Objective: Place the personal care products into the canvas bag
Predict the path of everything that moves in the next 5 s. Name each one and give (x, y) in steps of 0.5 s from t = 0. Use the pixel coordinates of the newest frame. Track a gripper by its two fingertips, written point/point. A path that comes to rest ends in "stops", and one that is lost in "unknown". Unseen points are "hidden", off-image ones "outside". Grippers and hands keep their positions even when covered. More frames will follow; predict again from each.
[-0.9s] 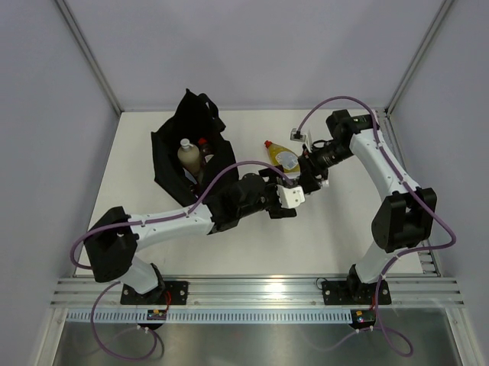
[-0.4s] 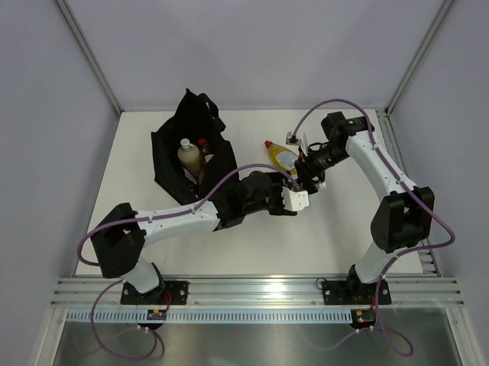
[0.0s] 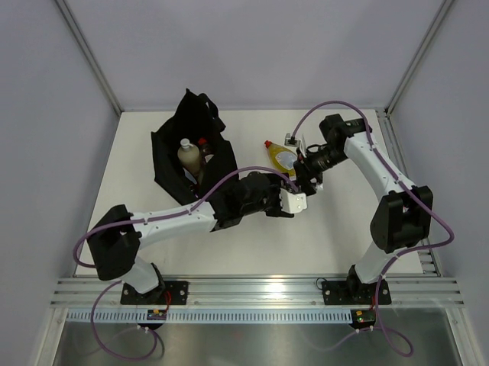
shiny silver bottle: (300, 185) (285, 209) (248, 146) (208, 84) (202, 116) (198, 150) (197, 161) stops
yellow dish soap bottle: (288, 162) (288, 162) (288, 162) (288, 162) (288, 162) (288, 162) (288, 162) (288, 162) (290, 157) (306, 152) (307, 154)
robot's left gripper: (285, 179)/(288, 201) (273, 202)/(273, 223) (264, 191)/(270, 215) (198, 103)/(223, 106) (185, 136)/(207, 135) (187, 144)/(212, 142) (188, 126)/(215, 126) (172, 167)/(197, 172) (178, 190)/(200, 196) (197, 191)/(213, 201) (225, 195)/(237, 210)
robot's right gripper: (291, 198)/(293, 186) (284, 198)/(284, 187) (317, 158)/(329, 148) (314, 169)/(328, 163) (316, 170)/(330, 165) (319, 169)/(335, 161) (289, 163)/(308, 150) (278, 174)/(294, 157) (282, 170)/(295, 155) (303, 155)/(313, 150) (300, 157)/(312, 154)

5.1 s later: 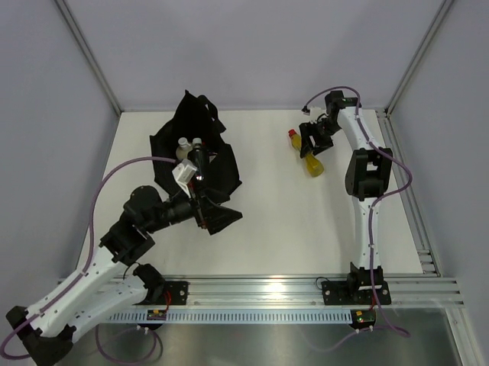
yellow dish soap bottle: (306, 154) (311, 156) (314, 157) (313, 151) (307, 140) (278, 126) (201, 116) (197, 127) (195, 147) (186, 177) (184, 182)
robot's left gripper: (230, 197)/(242, 212) (260, 202)/(276, 216) (292, 184)/(310, 189) (279, 193)/(298, 197) (273, 186)/(291, 197) (234, 164)/(256, 184) (203, 157)/(226, 177) (183, 166)/(207, 182) (178, 172)/(202, 188) (168, 167)/(194, 183) (196, 189)/(220, 203)
robot's right gripper: (301, 158)/(313, 155) (307, 160)/(318, 161) (310, 164)/(320, 166) (311, 165)/(319, 165) (305, 169)/(311, 170) (277, 140)/(283, 137) (200, 133)/(205, 128) (202, 150)/(210, 146) (201, 162)/(209, 158) (200, 159)/(212, 138) (286, 121)/(311, 111)

